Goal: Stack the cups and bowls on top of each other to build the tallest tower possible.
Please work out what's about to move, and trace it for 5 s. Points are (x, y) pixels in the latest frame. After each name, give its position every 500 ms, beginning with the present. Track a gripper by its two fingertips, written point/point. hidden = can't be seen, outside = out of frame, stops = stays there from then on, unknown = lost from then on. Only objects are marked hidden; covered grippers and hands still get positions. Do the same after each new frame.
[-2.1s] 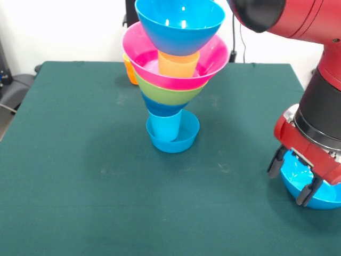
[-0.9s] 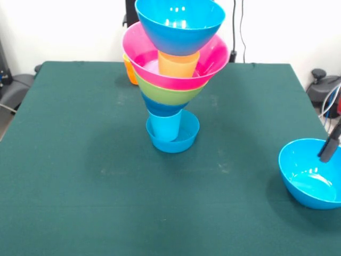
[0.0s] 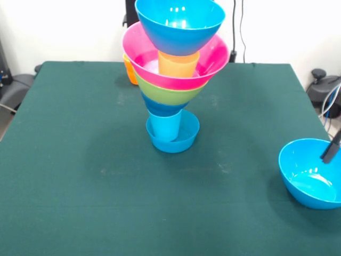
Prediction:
large blue bowl: (318, 174) (318, 174) (318, 174) (321, 174) (325, 174) (326, 174) (322, 172) (318, 160) (322, 159) (315, 157) (308, 153)
gripper: outside/(334, 166) (327, 182)/(304, 164) (290, 178)/(272, 161) (280, 172)/(265, 156) (311, 164)/(294, 148) (325, 162)/(307, 147) (320, 170)/(303, 156) (324, 173)/(307, 160) (327, 170)/(311, 157) (308, 158)/(292, 144) (287, 154)/(272, 139)

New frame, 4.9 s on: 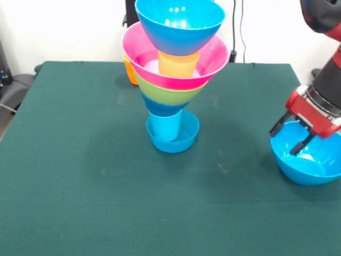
large blue bowl: (309, 153) (306, 153) (306, 154) (304, 154) (302, 169) (307, 170) (310, 172) (315, 155) (330, 122) (339, 91) hidden
gripper: (290, 154)/(275, 139) (275, 157)/(260, 143) (274, 159)/(260, 145) (273, 160)/(259, 145) (271, 152)/(269, 150) (274, 150)/(273, 149) (279, 147)/(278, 146) (289, 124)/(289, 124) (311, 90)/(311, 90) (336, 55)/(336, 55) outside

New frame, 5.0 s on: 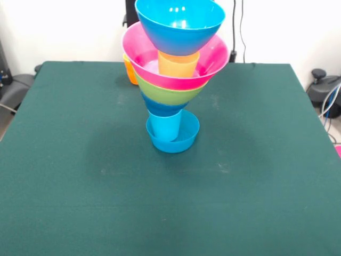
large blue bowl: hidden hidden hidden hidden hidden hidden (336, 3) (328, 8) (321, 9) (294, 9) (269, 4)

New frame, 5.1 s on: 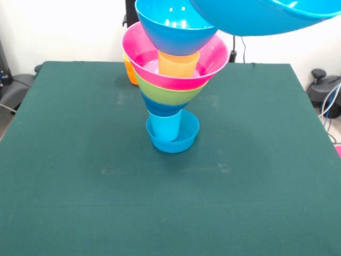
large blue bowl: (266, 3) hidden hidden (216, 1) (215, 2) (220, 2) (209, 2) (194, 1) (191, 2) (195, 4) (201, 5)

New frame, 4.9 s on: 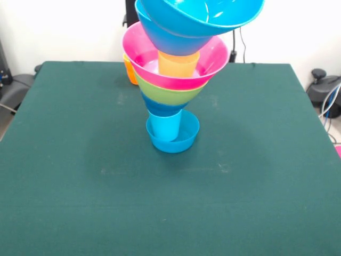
large blue bowl: (200, 5) (203, 4) (200, 2) (200, 2) (204, 2) (207, 2) (205, 4) (205, 3) (213, 3) (212, 4) (203, 4)

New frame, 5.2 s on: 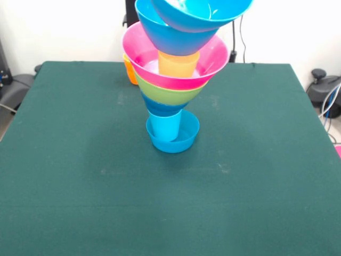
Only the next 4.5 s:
large blue bowl: (200, 4) (209, 2) (214, 2) (210, 3) (202, 2) (200, 1) (211, 70) (208, 179) (194, 197) (196, 201)
large blue bowl: (180, 22) (180, 22) (180, 22) (180, 22) (180, 22) (180, 22) (193, 30) (228, 76) (261, 133) (272, 116)
light orange cup: (178, 65) (178, 65) (178, 65) (178, 65) (178, 65) (178, 65) (184, 66) (206, 78) (257, 102) hidden
large pink bowl: (175, 57) (175, 57) (175, 57) (175, 57) (175, 57) (175, 57) (176, 56) (193, 61) (240, 85) (244, 77)
green bowl: (170, 80) (170, 80) (170, 80) (170, 80) (170, 80) (170, 80) (171, 80) (180, 81) (213, 93) (224, 89)
small dark blue bowl: (165, 101) (165, 101) (165, 101) (165, 101) (165, 101) (165, 101) (166, 101) (172, 102) (193, 106) (203, 99)
light blue cup: (165, 123) (165, 123) (165, 123) (165, 123) (165, 123) (165, 123) (165, 123) (168, 122) (172, 121) (171, 126)

